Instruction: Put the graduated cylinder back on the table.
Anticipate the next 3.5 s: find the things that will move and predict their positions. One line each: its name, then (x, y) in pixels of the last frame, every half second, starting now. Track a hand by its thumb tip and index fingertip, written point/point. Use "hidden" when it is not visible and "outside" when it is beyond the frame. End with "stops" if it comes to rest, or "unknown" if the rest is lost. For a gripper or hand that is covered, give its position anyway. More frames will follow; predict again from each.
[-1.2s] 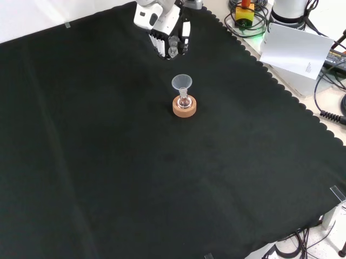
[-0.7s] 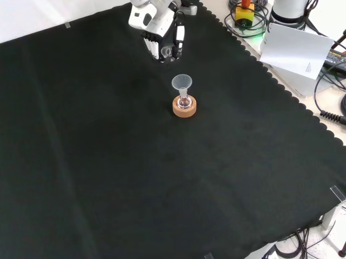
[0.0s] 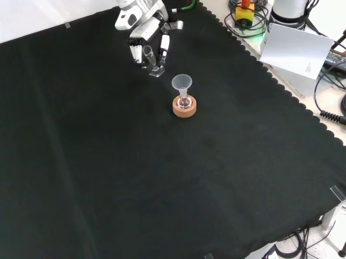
clear graduated cylinder: (152, 62) (140, 68) (132, 75) (128, 81) (127, 83) (126, 84) (123, 82) (123, 82)
five-fingered robot hand: (159, 65)/(147, 65) (147, 71)/(135, 73) (139, 80)/(127, 81) (134, 86)/(123, 87) (134, 89)/(122, 90) (134, 90)/(117, 91) (135, 87)/(109, 86) (135, 80)/(101, 76)

